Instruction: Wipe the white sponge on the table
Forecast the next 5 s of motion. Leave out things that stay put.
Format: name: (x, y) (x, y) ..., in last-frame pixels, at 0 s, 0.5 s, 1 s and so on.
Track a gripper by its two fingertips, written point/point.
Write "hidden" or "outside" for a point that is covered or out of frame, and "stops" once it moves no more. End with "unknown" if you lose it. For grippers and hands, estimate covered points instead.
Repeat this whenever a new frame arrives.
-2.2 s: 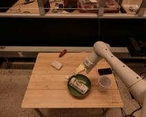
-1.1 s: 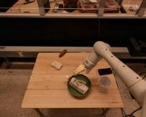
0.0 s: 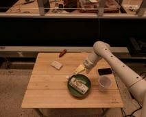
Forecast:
robot's right gripper: (85, 73)/(75, 75) (83, 61)/(73, 68) (79, 55)/(70, 64) (79, 56)/(70, 64) (78, 53)/(69, 61) (73, 52)/(65, 60) (69, 51)/(60, 58) (67, 50)/(58, 57) (62, 51)/(53, 58) (59, 55)/(51, 62) (59, 58)/(50, 66)

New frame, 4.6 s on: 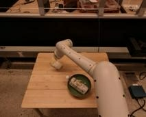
white sponge: (57, 65) (57, 65) (57, 65) (56, 66) (57, 67) (62, 68) (68, 67) (72, 66) (67, 67) (61, 68) (60, 71)
robot's right gripper: (59, 56)/(50, 64) (59, 58)/(50, 67) (58, 59)/(50, 68) (57, 62)/(51, 68) (58, 63)/(54, 67) (62, 64)/(59, 68) (71, 65)/(67, 68) (73, 62)/(69, 65) (65, 61)/(61, 64) (59, 62)/(56, 66) (60, 67)/(57, 72)

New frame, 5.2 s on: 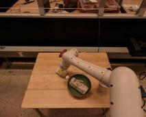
white sponge: (62, 73) (68, 72) (72, 70) (70, 66) (67, 63) (63, 64) (59, 69) (62, 69) (65, 67) (69, 65) (65, 63)
robot's right gripper: (62, 69)/(59, 73) (69, 69)/(66, 73) (75, 67)/(71, 70) (73, 63)/(69, 66) (68, 59)/(64, 63) (61, 61)/(57, 64) (58, 64)/(55, 68) (64, 68)/(61, 73) (70, 65)/(67, 69) (71, 62)/(68, 65) (66, 59)/(62, 62)

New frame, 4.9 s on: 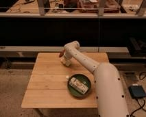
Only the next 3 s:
white sponge: (66, 62) (59, 64) (57, 68) (63, 74) (70, 72) (69, 68) (69, 65)
robot's right gripper: (67, 59)/(64, 62) (60, 60)/(57, 64) (58, 64)/(54, 68) (63, 69)/(60, 74) (72, 69)/(68, 74) (74, 65)/(71, 69) (66, 61)/(65, 63)

